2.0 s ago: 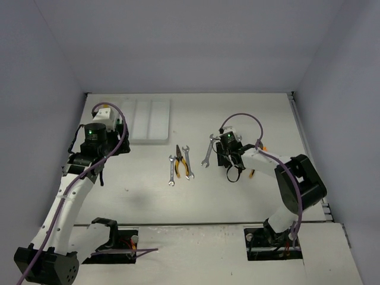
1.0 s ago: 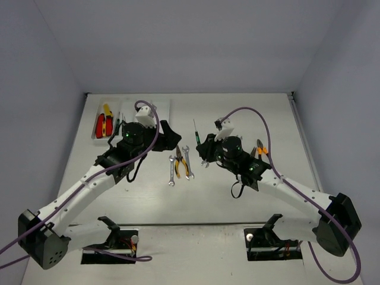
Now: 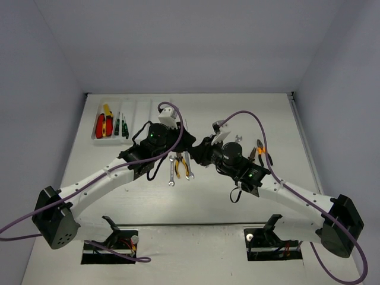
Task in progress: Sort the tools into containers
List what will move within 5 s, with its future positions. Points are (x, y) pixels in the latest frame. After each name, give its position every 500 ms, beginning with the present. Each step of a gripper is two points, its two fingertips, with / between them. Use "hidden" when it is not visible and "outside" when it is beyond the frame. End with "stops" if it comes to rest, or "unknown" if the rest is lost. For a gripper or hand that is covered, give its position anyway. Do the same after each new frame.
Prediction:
green and black screwdriver: (189, 137) (170, 129) (127, 124) (125, 123) (128, 128) stops
small silver wrench: (172, 170) (172, 170) (172, 170) (172, 170) (172, 170) (172, 170) (172, 170) (172, 170) (172, 170) (171, 171) (156, 153)
robot's left gripper: (192, 138)/(194, 138) (176, 128)/(177, 128) (129, 117)/(130, 117) (114, 118)/(123, 119) (133, 124)/(142, 124) (166, 162)/(173, 163) (170, 164)/(175, 164) (169, 164)/(173, 164) (170, 166)/(174, 167) (173, 167)/(173, 166) (157, 158)/(158, 158)
robot's right gripper: (190, 150)/(191, 149) (190, 151)/(201, 148) (204, 157)/(217, 154) (207, 160)/(221, 156) (209, 160)/(224, 156) (213, 162)/(228, 158) (215, 163)/(230, 160) stops

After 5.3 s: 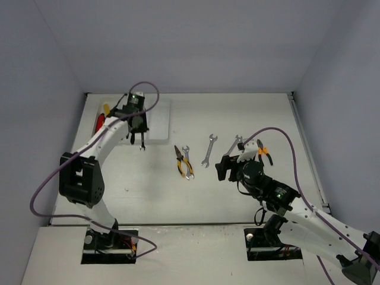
small silver wrench: (142, 134) (137, 120) (139, 125) stops
silver wrench: (188, 163) (188, 163) (188, 163) (188, 163) (188, 163) (188, 163) (188, 163) (189, 164) (186, 162) (159, 135) (143, 123)
robot's left gripper: (142, 131)/(143, 131) (138, 117)/(138, 117) (135, 120)/(142, 119) (184, 140)/(192, 140) (188, 157)/(196, 157) (184, 162)/(192, 162) (185, 160)/(192, 160) (188, 161)/(189, 161) (187, 162)/(188, 162) (164, 131)/(165, 131) (136, 116)/(136, 116)
robot's right gripper: (217, 165)/(232, 161) (217, 166)/(232, 162) (217, 166)/(233, 163) (220, 165)/(236, 162) (222, 165)/(238, 162) (223, 166)/(238, 163) (223, 166)/(239, 164) stops

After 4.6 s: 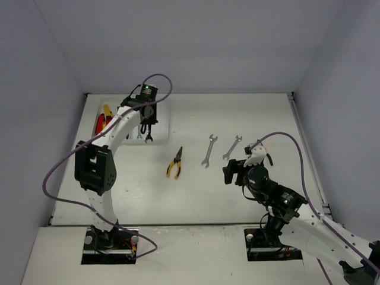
silver wrench: (150, 125) (140, 122) stops
silver wrench: (209, 151) (209, 151) (209, 151) (209, 151) (210, 151) (215, 152) (215, 153) (215, 152) (203, 159) (191, 176) (191, 176)
robot's left gripper: (150, 123)/(151, 123) (136, 118)/(137, 118) (137, 117)/(143, 118) (176, 123)/(184, 125) (200, 149)/(207, 151) (205, 156)/(212, 158) (207, 149)/(214, 150) (209, 153)/(216, 153) (200, 164)/(203, 164) (184, 185)/(188, 186) (188, 173)/(193, 175)

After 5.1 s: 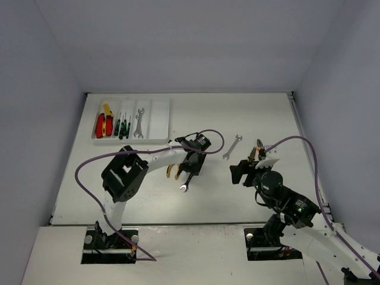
silver wrench: (191, 176) (189, 173) (181, 164) (149, 133) (136, 124) stops
silver wrench: (232, 147) (232, 147) (232, 147) (232, 147) (232, 147) hidden (232, 147) (232, 147) (225, 151) (209, 158) (192, 155)
robot's left gripper: (189, 172)/(194, 174) (192, 174)/(193, 174) (182, 154)/(183, 154) (139, 115)/(140, 115) (135, 118)/(141, 118) (145, 106)/(154, 106) (127, 145)/(137, 146) (116, 152)/(127, 153) (115, 152)/(127, 152) (132, 153)/(142, 153) (156, 148)/(164, 147)
robot's right gripper: (231, 166)/(247, 165) (231, 166)/(247, 165) (231, 166)/(248, 165) (230, 167)/(247, 166) (227, 167)/(245, 166) (233, 149)/(247, 152) (231, 141)/(239, 144) (230, 145)/(235, 146) (232, 147)/(232, 147) (210, 158)/(211, 158) (189, 154)/(189, 153)

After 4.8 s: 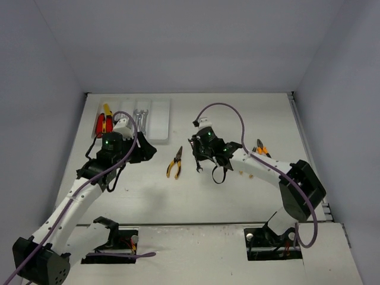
silver wrench: (195, 156) (185, 153) (181, 152) (175, 148) hidden (133, 122) (135, 123) stops
robot's left gripper: (146, 151)/(154, 150) (166, 147)/(173, 146) (173, 144)/(178, 143) (180, 142)/(180, 142) (154, 119)/(154, 119) (135, 116)/(137, 116) (139, 116)/(146, 115) (169, 154)/(180, 156) (170, 163)/(181, 165) (168, 160)/(177, 162) (166, 168)/(172, 169)
robot's right gripper: (195, 153)/(196, 153) (183, 151)/(184, 150) (180, 152)/(181, 152) (180, 152)/(182, 151) (190, 157)/(205, 150) (208, 160)/(223, 155) (210, 160)/(226, 155) (215, 161)/(232, 158) (216, 163)/(233, 160) stops

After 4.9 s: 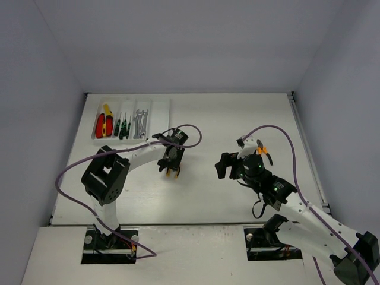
yellow and black long-nose pliers: (176, 163) (176, 163) (172, 152) (161, 120) (157, 116) (157, 119) stops
yellow and black long-nose pliers: hidden hidden hidden hidden hidden hidden (249, 163) (249, 163) (244, 160) (215, 156) (201, 153)
robot's left gripper: (166, 167)/(172, 169) (167, 167)/(169, 168) (169, 166)/(169, 166) (150, 130)/(151, 130) (151, 123)/(152, 123) (151, 116)/(159, 117) (139, 119)/(151, 119) (139, 149)/(150, 151) (141, 150)/(152, 152) (164, 158)/(174, 160) (179, 156)/(189, 158)
robot's right gripper: (217, 165)/(233, 162) (217, 166)/(234, 163) (217, 166)/(234, 163) (217, 167)/(234, 164) (217, 167)/(234, 165) (223, 166)/(241, 166) (243, 164)/(258, 169) (250, 169)/(258, 173) (249, 167)/(250, 167) (219, 164)/(220, 164) (204, 161)/(205, 160)

